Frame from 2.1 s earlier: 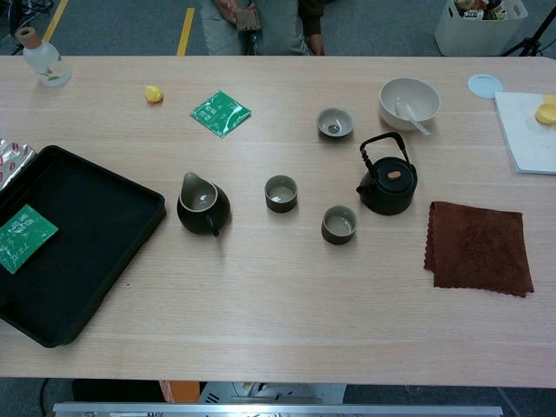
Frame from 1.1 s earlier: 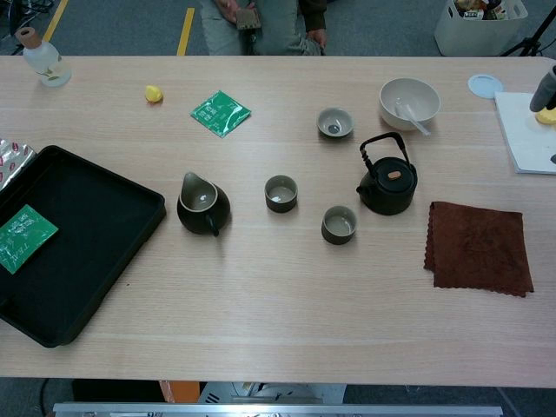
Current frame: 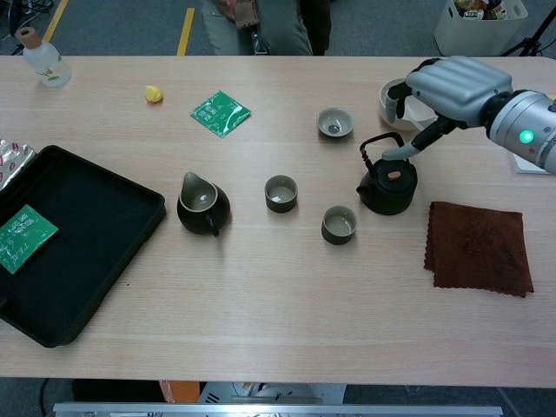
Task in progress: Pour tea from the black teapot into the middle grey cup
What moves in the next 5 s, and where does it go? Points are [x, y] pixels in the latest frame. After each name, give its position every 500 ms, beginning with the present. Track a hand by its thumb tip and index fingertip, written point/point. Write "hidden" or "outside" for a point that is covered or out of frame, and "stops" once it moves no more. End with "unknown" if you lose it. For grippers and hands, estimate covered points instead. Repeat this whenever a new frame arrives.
black teapot: [387, 180] [387, 180] [388, 181] [389, 183] [390, 183] [390, 183] [390, 183] [391, 183] [388, 179] [386, 169] [384, 159]
five-fingered robot hand: [383, 156]/[391, 122] [351, 158]/[361, 125] [353, 170]/[364, 140] [360, 173]/[371, 144] [372, 174]/[383, 146] [380, 189]/[390, 162] [388, 197]/[399, 173] [390, 196]/[407, 168] [368, 177]/[404, 156] [359, 145]/[401, 143] [363, 124]/[397, 130]

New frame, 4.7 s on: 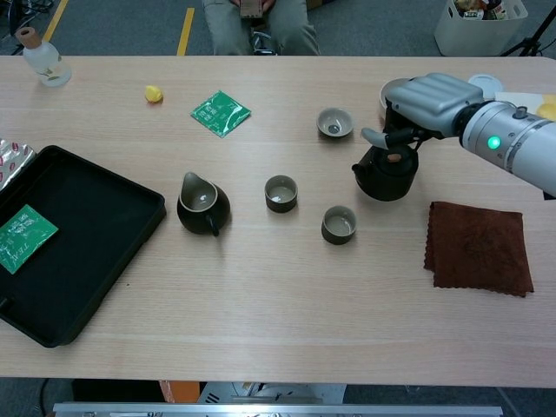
black teapot: [387, 165] [382, 155] [373, 156] [359, 154] [328, 142] [324, 148] [314, 149] [301, 148] [301, 148] [308, 154] [322, 157]
five-fingered robot hand: [362, 131]/[400, 137] [363, 119]/[395, 125] [345, 124]/[380, 128] [328, 129]/[361, 129] [291, 126]/[323, 122] [285, 142]/[314, 133] [275, 148]/[303, 137] [263, 152]/[290, 139] [264, 153]/[290, 139] [269, 154]/[297, 142] [288, 145]/[318, 138]

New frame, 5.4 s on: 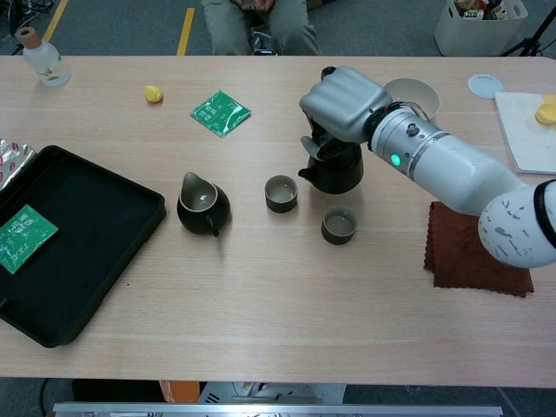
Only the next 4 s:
black teapot: [334, 159] [352, 164] [364, 167] [374, 170] [376, 173] stops
five-fingered robot hand: [303, 138]/[334, 136] [328, 142]/[357, 140] [343, 146]/[371, 145] [354, 152]/[379, 150] [353, 161]/[372, 149] [390, 133]/[392, 116] [447, 102]/[440, 88] outside outside

